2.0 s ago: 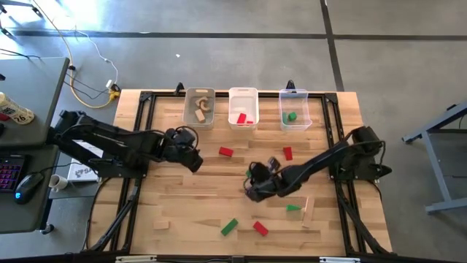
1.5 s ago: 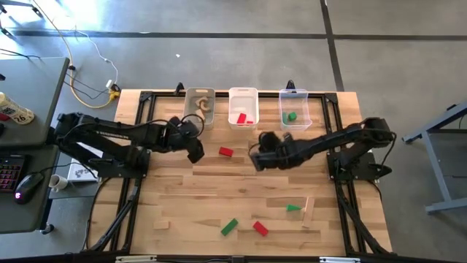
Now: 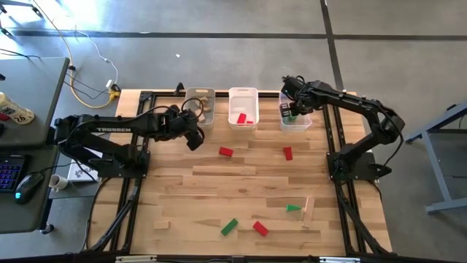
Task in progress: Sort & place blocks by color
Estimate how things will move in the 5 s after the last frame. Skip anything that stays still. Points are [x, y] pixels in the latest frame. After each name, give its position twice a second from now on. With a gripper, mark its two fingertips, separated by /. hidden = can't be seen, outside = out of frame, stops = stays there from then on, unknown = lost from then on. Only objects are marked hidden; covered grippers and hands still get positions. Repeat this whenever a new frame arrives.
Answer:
robot's left gripper: [192, 120]/[197, 128] [193, 120]/[198, 127] [193, 120]/[198, 128] [193, 122]/[198, 129] [192, 122]/[198, 130] [194, 125]/[199, 133] [195, 127]/[200, 135] [195, 126]/[200, 135] [196, 130]/[201, 137] [199, 148]/[203, 155] [199, 156]/[203, 163]
robot's right gripper: [296, 112]/[300, 111] [294, 119]/[299, 118] [291, 117]/[297, 116] [290, 117]/[298, 115] [279, 127]/[287, 126] [273, 158]/[281, 157] [285, 177]/[294, 176] [292, 193]/[301, 190] [309, 211]/[307, 201] [313, 218]/[305, 210] [311, 223]/[302, 217]

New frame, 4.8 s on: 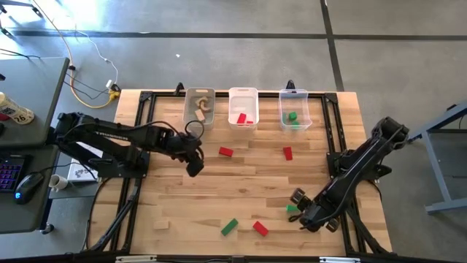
long wooden block: hidden [309, 212] [309, 212] [309, 212] [306, 212] hidden hidden [231, 164] [231, 151] [228, 134] [225, 124]
robot's left gripper: [199, 155]/[203, 162] [198, 157]/[203, 165] [198, 157]/[203, 165] [198, 156]/[203, 164] [200, 152]/[204, 160] [212, 147]/[214, 156] [214, 143]/[215, 153] [214, 137]/[215, 149] [215, 132]/[214, 144] [221, 123]/[220, 135] [224, 117]/[224, 130]
robot's right gripper: [311, 219]/[303, 212] [313, 223]/[304, 218] [311, 220]/[303, 215] [308, 221]/[304, 218] [300, 234]/[297, 229] [275, 223]/[275, 217] [252, 199]/[252, 193] [232, 174]/[233, 169] [228, 154]/[230, 149] [229, 137]/[230, 132] [226, 130]/[227, 125]

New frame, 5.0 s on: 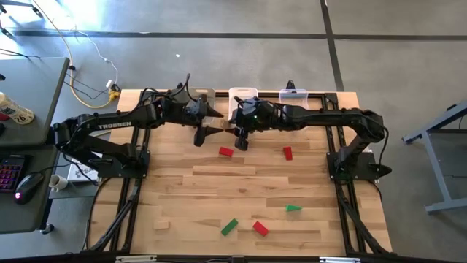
long wooden block: [225, 124] [225, 124] [224, 122] [213, 118] [197, 114] [193, 115] [193, 116] stops
robot's left gripper: [224, 117]/[224, 130] [225, 116]/[224, 128] [225, 120]/[224, 125] [215, 113]/[216, 118] [197, 100]/[199, 104] [196, 102]/[198, 105] [193, 100]/[198, 105] [196, 95]/[202, 102] [194, 87]/[200, 96] [186, 98]/[192, 106] [187, 98]/[192, 107]
robot's right gripper: [226, 130]/[227, 125] [224, 129]/[225, 124] [224, 131]/[225, 123] [231, 132]/[234, 123] [245, 138]/[250, 131] [256, 147]/[264, 142] [268, 147]/[277, 144] [269, 147]/[277, 144] [269, 147]/[277, 143] [269, 146]/[278, 142] [279, 144]/[288, 139]

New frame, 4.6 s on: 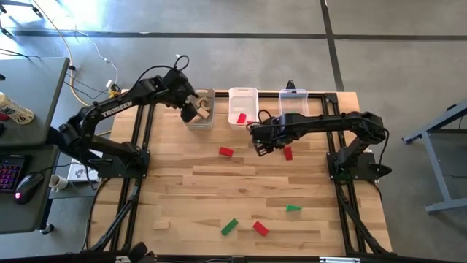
red rectangular block: [287, 153] [287, 153] [287, 153] [287, 153] [288, 153] [288, 153] [288, 153] [290, 153] hidden hidden [250, 97]
robot's left gripper: [188, 100]/[193, 108] [186, 98]/[192, 106] [186, 97]/[191, 106] [185, 96]/[191, 104] [185, 96]/[191, 104] [185, 96]/[191, 104] [185, 96]/[191, 104] [186, 94]/[193, 102] [189, 91]/[195, 99] [188, 92]/[196, 99] [183, 102]/[190, 108]
robot's right gripper: [270, 145]/[278, 141] [284, 147]/[293, 142] [287, 155]/[295, 150] [290, 145]/[298, 141] [284, 150]/[292, 148] [284, 147]/[292, 145] [284, 151]/[292, 150] [285, 153]/[289, 152] [262, 135]/[266, 134] [252, 109]/[255, 108] [246, 94]/[249, 91]

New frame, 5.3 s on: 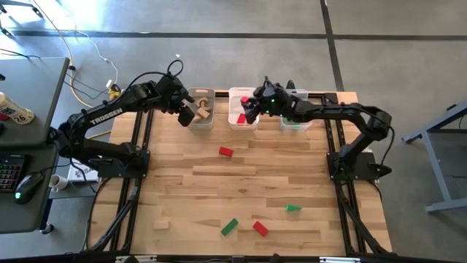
red rectangular block: [245, 102] [247, 108] [249, 111] [252, 113] stops
robot's left gripper: [184, 105]/[191, 112] [185, 107]/[192, 114] [187, 116]/[193, 124] [189, 121]/[195, 129] [183, 137]/[187, 147] [176, 162]/[177, 172] [167, 186]/[165, 198] [160, 202]/[158, 215] [159, 217]/[157, 230] [161, 221]/[159, 233] [159, 218]/[157, 230]
robot's right gripper: [242, 104]/[245, 101] [244, 111]/[247, 109] [245, 110]/[248, 107] [242, 109]/[247, 105] [236, 117]/[241, 112] [230, 139]/[236, 134] [227, 163]/[233, 157] [228, 171]/[235, 165] [229, 175]/[235, 169] [230, 183]/[236, 176] [232, 189]/[238, 182]

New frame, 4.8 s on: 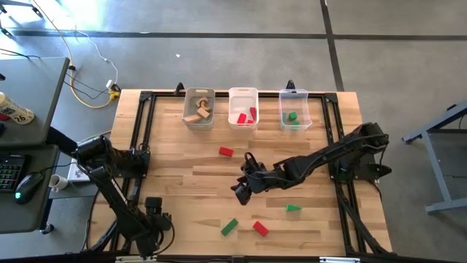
robot's left gripper: [159, 217]/[158, 229] [160, 220]/[158, 229] [167, 217]/[166, 222] [186, 197]/[186, 202] [200, 168]/[200, 173] [204, 133]/[205, 137] [200, 107]/[203, 110] [199, 109]/[202, 112] [198, 110]/[203, 114] [200, 111]/[206, 116] [201, 108]/[206, 114]
robot's right gripper: [231, 187]/[237, 180] [233, 189]/[238, 182] [238, 197]/[243, 189] [259, 206]/[265, 198] [277, 213]/[282, 203] [280, 211]/[283, 200] [280, 203]/[282, 192] [280, 201]/[283, 190] [285, 209]/[287, 198] [291, 214]/[292, 203] [292, 213]/[293, 202]

